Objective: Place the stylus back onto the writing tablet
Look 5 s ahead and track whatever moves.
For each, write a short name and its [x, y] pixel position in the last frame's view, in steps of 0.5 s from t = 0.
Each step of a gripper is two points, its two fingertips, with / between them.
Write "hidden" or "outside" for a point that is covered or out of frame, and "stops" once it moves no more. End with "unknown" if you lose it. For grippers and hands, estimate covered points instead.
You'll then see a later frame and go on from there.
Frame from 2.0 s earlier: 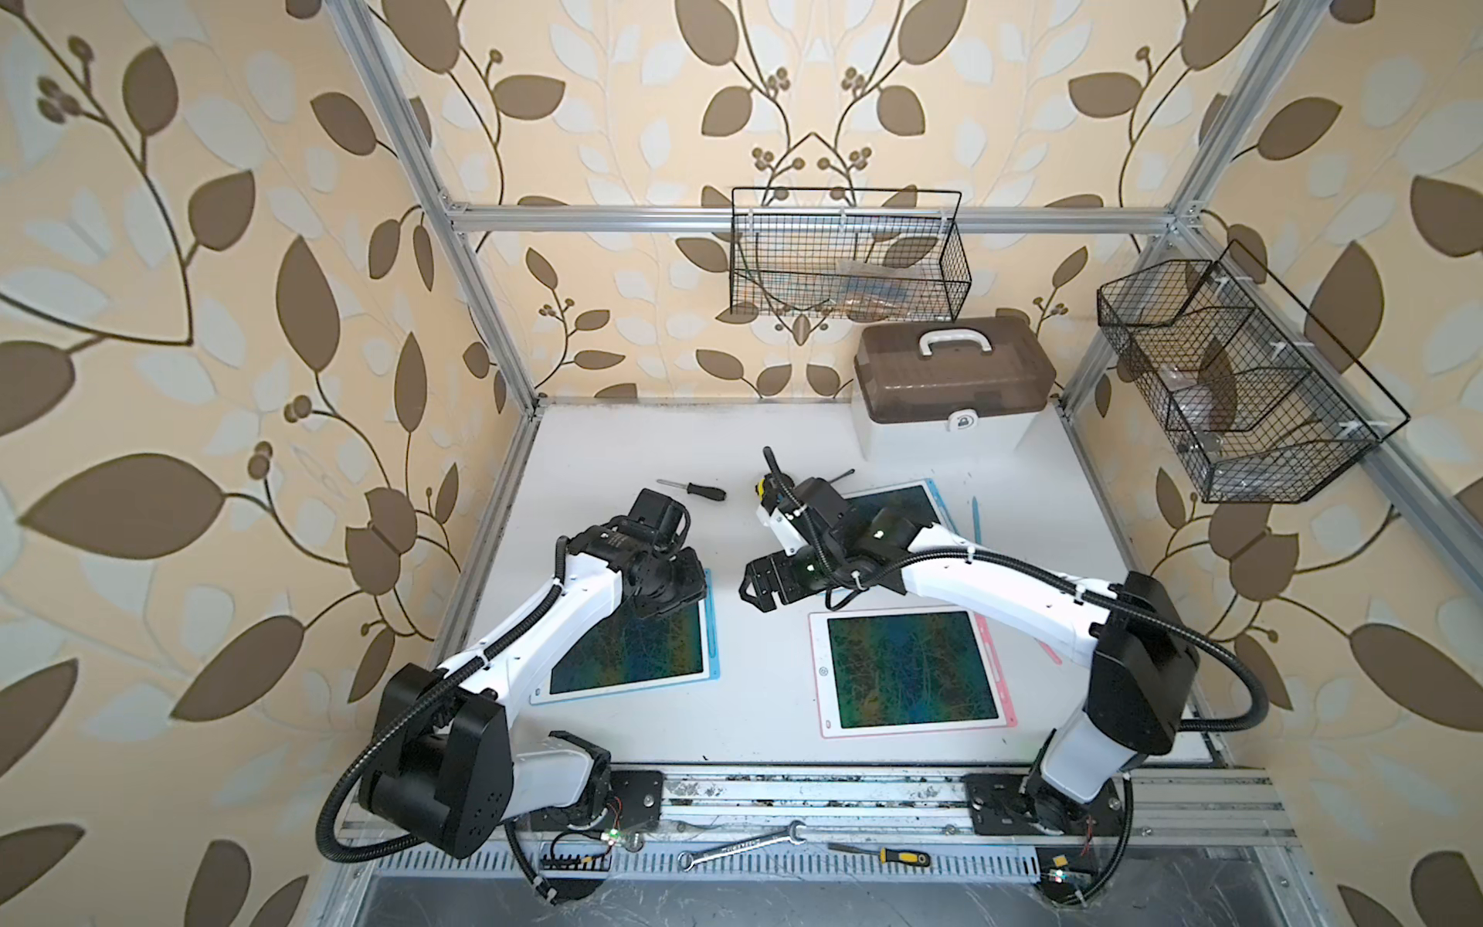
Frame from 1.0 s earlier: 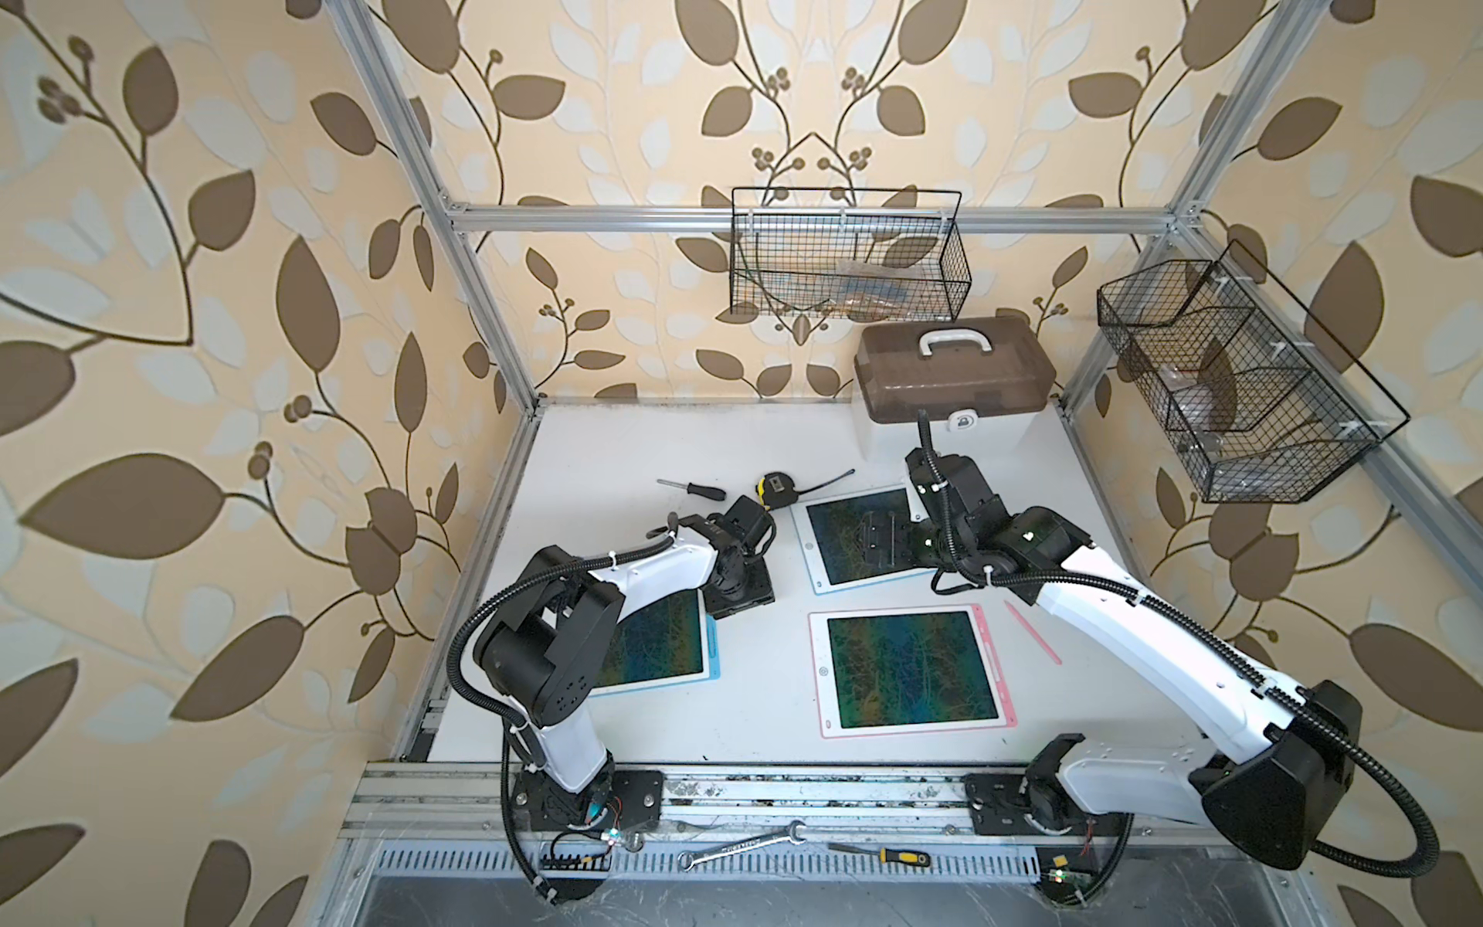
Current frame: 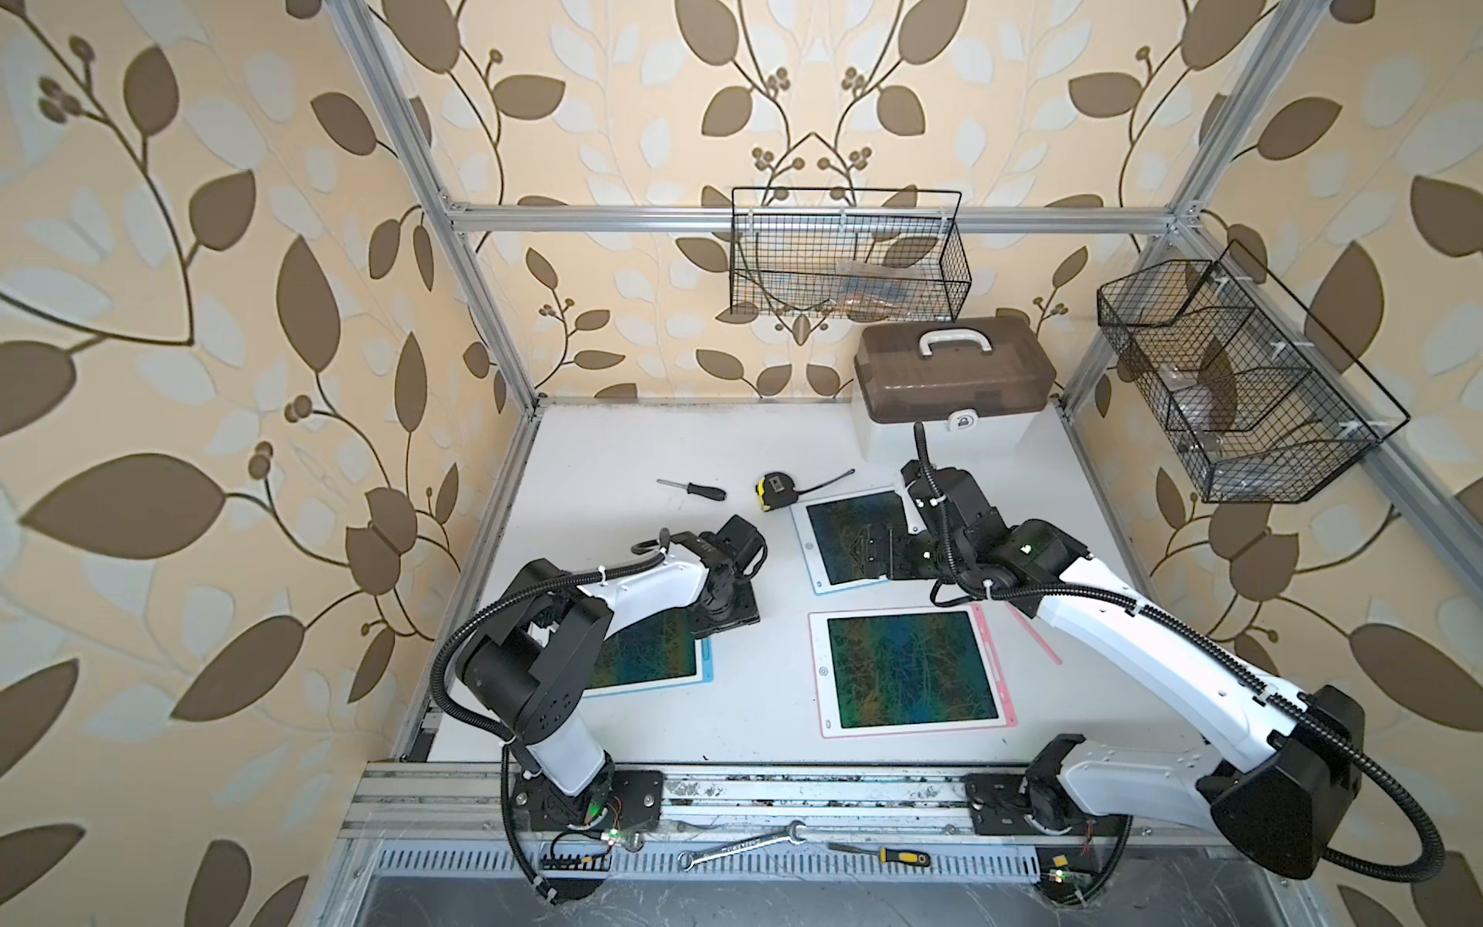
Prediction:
blue-edged writing tablet: [619, 635] [596, 640] [584, 642] stops
pink-edged writing tablet: [908, 667] [908, 667] [908, 667] [908, 667] [908, 667] [908, 667] [908, 667] [908, 667] [901, 667] [873, 661] [840, 656]
robot's left gripper: [714, 627]/[747, 618] [689, 646]/[722, 634] [674, 658]/[708, 645] [709, 613]/[755, 600] [770, 624]/[817, 619] [797, 636]/[844, 634] [798, 643]/[845, 642] [803, 648]/[849, 648] [807, 646]/[848, 644] [781, 636]/[819, 632] [747, 632]/[782, 624]
robot's right gripper: [852, 550]/[909, 549] [846, 555]/[904, 554] [841, 552]/[899, 551] [893, 542]/[950, 554] [943, 592]/[1001, 615] [946, 614]/[1003, 638] [947, 627]/[1004, 653] [941, 628]/[997, 652] [932, 631]/[985, 651] [904, 635]/[957, 645] [868, 635]/[920, 638]

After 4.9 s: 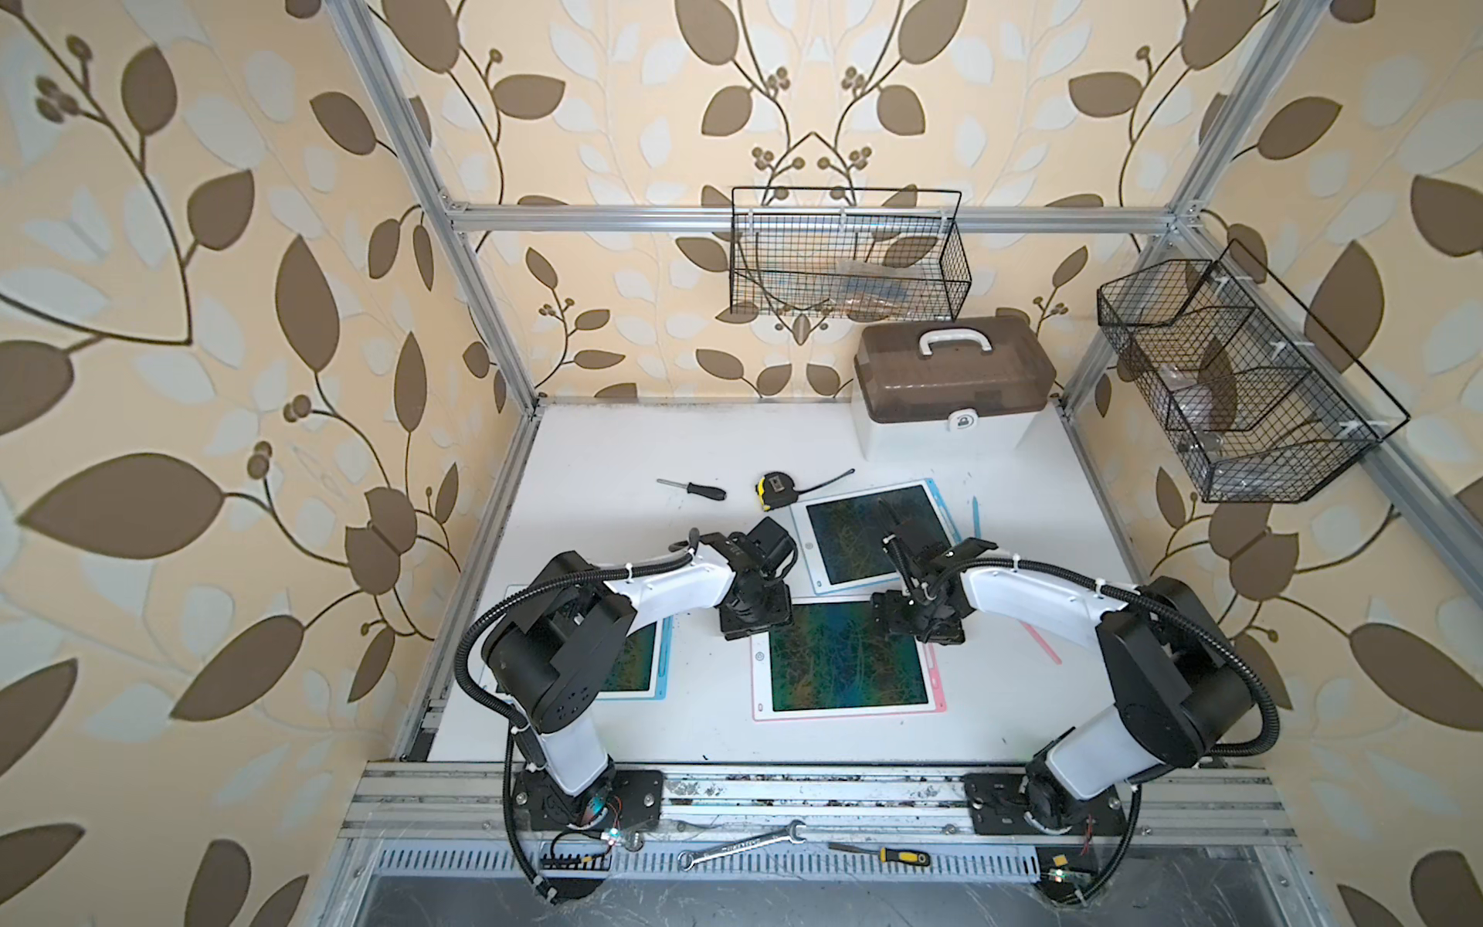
pink-edged writing tablet: [843, 656] [825, 655] [811, 654] stops
robot's left gripper: [752, 633]/[788, 625] [732, 630]/[768, 622] [719, 630]/[773, 620] [717, 612]/[774, 606] [716, 611]/[773, 602] [713, 611]/[771, 600] [709, 619]/[766, 607] [716, 611]/[775, 600] [768, 583]/[828, 570] [775, 580]/[835, 571] [784, 578]/[843, 573]
robot's right gripper: [874, 634]/[926, 638] [854, 636]/[906, 639] [848, 625]/[900, 634] [863, 643]/[917, 654] [861, 671]/[916, 678] [853, 672]/[908, 677] [852, 674]/[906, 680] [898, 620]/[950, 640] [966, 563]/[1013, 593] [976, 566]/[1022, 597] [990, 577]/[1039, 607]

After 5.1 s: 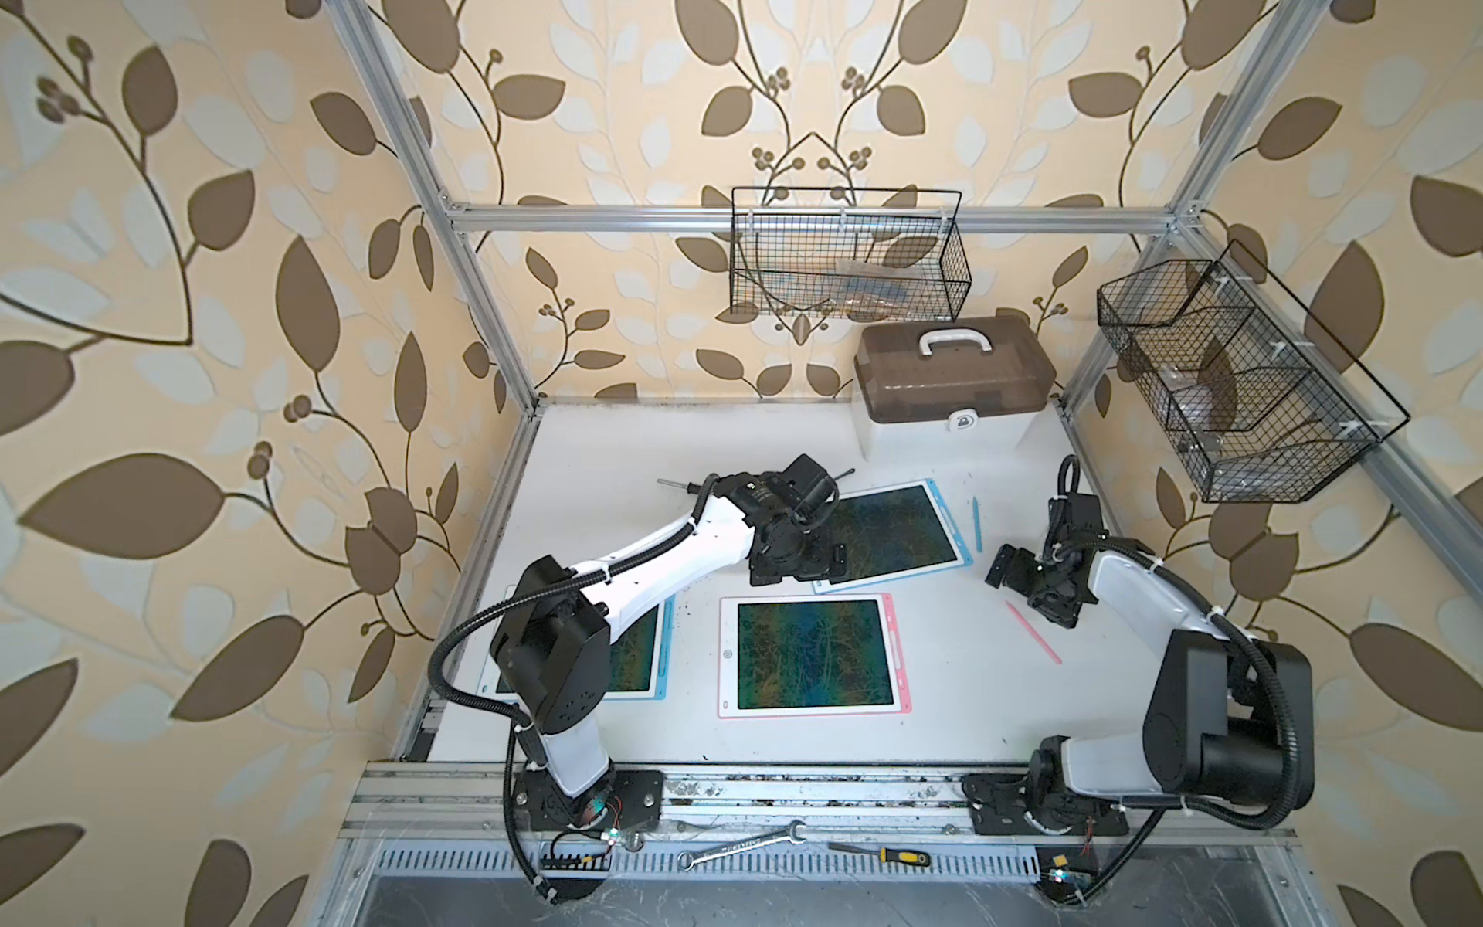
pink stylus: [1034, 633] [1034, 633] [1034, 635] [1031, 648] [1033, 655] [1034, 658] [1030, 655] [1010, 645] stops
robot's right gripper: [988, 580]/[1038, 608] [967, 587]/[1017, 611] [951, 585]/[1000, 608] [950, 608]/[997, 636] [967, 620]/[1014, 654] [1011, 623]/[1055, 664] [1006, 629]/[1048, 667] [965, 606]/[1008, 629] [969, 612]/[1009, 628] [971, 613]/[1008, 626] [971, 620]/[997, 630]

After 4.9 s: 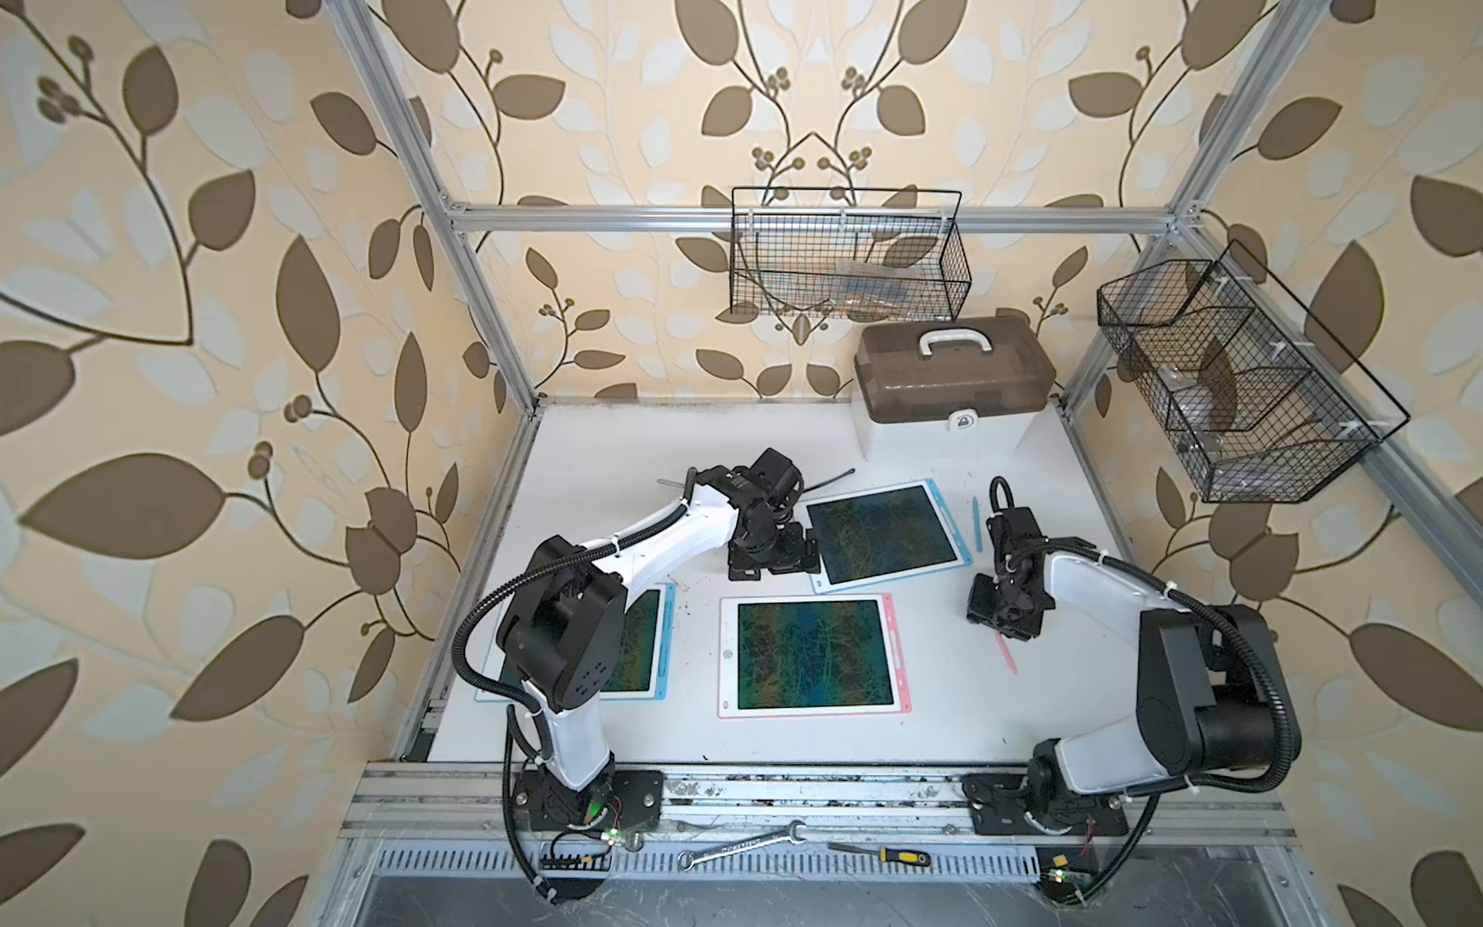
pink stylus: [1003, 642] [974, 643] [944, 644] [935, 645] [931, 647] [931, 647] [931, 647] [931, 647] [929, 648] [924, 650] [917, 654]
robot's right gripper: [971, 619]/[999, 631] [958, 622]/[969, 626] [938, 621]/[943, 623] [926, 624]/[937, 626] [925, 635]/[936, 636] [927, 635]/[934, 635] [929, 634]/[931, 635] [928, 635]/[930, 635] [925, 638]/[927, 638] stops

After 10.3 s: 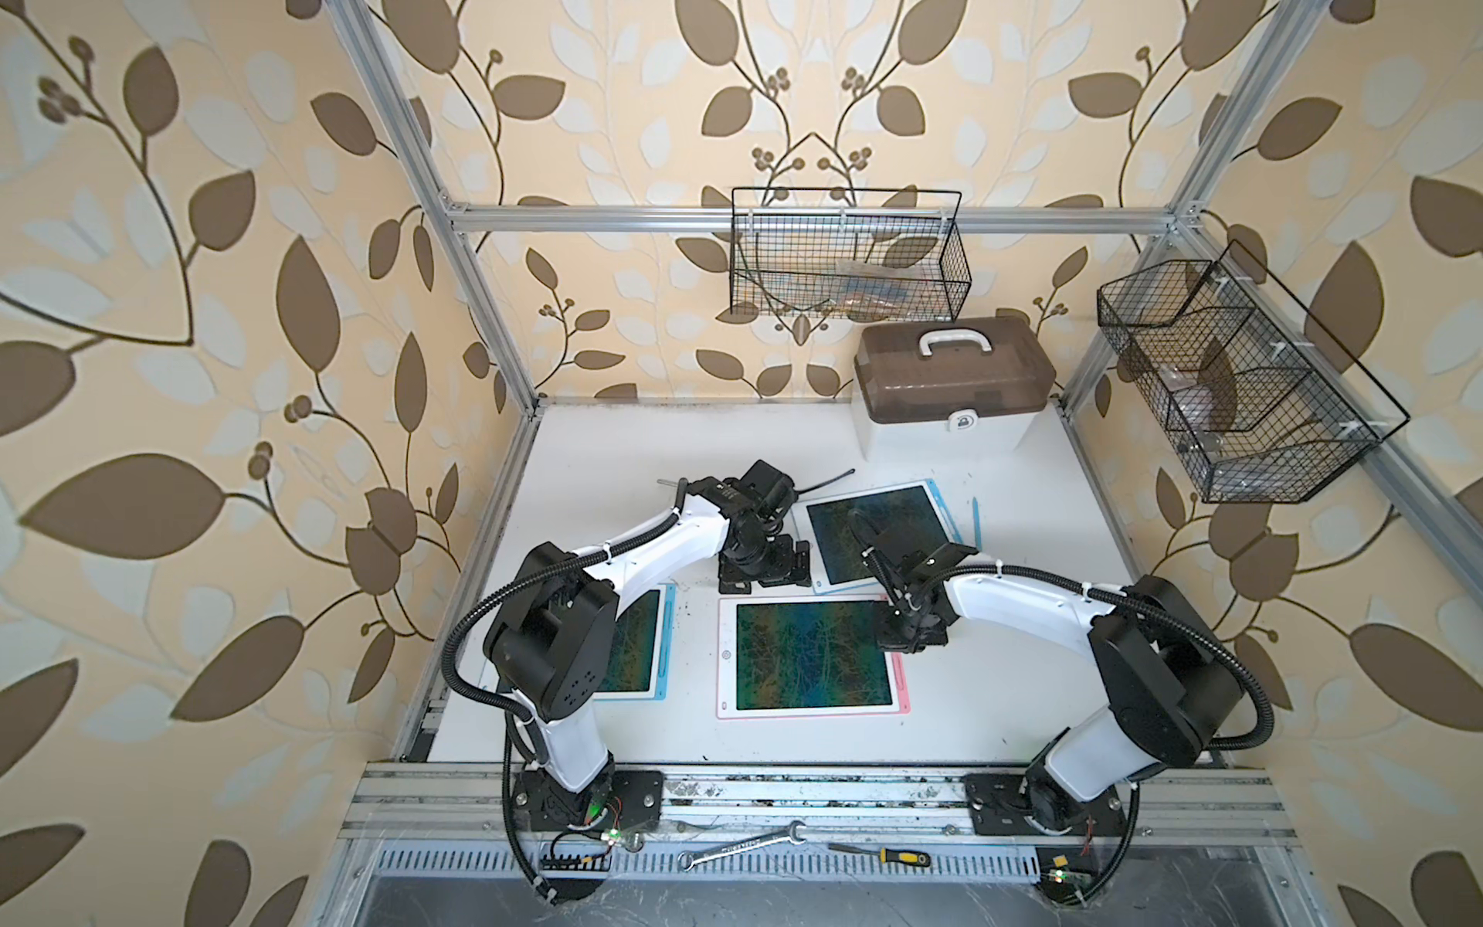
pink-edged writing tablet: [811, 654] [811, 654] [811, 654] [811, 654] [811, 654] [811, 654] [811, 654] [812, 654] [815, 654] [841, 654] [876, 654]
pink stylus: [894, 651] [894, 651] [894, 651] [894, 651] [894, 651] [894, 651] [894, 651] [896, 651] [898, 651] [924, 651] [959, 649]
robot's left gripper: [754, 590]/[809, 583] [754, 590]/[809, 584] [754, 590]/[809, 584] [754, 590]/[809, 584] [727, 605]/[783, 597] [688, 628]/[743, 613] [689, 648]/[743, 631] [703, 654]/[758, 638] [721, 656]/[775, 641] [747, 656]/[801, 643] [796, 655]/[852, 646]
robot's right gripper: [892, 645]/[894, 645] [891, 644]/[895, 644] [888, 642]/[894, 642] [897, 659]/[901, 659] [884, 653]/[912, 655] [888, 626]/[938, 634] [885, 582]/[941, 592] [907, 564]/[963, 578] [922, 561]/[979, 578] [940, 555]/[996, 575] [955, 550]/[1010, 572]

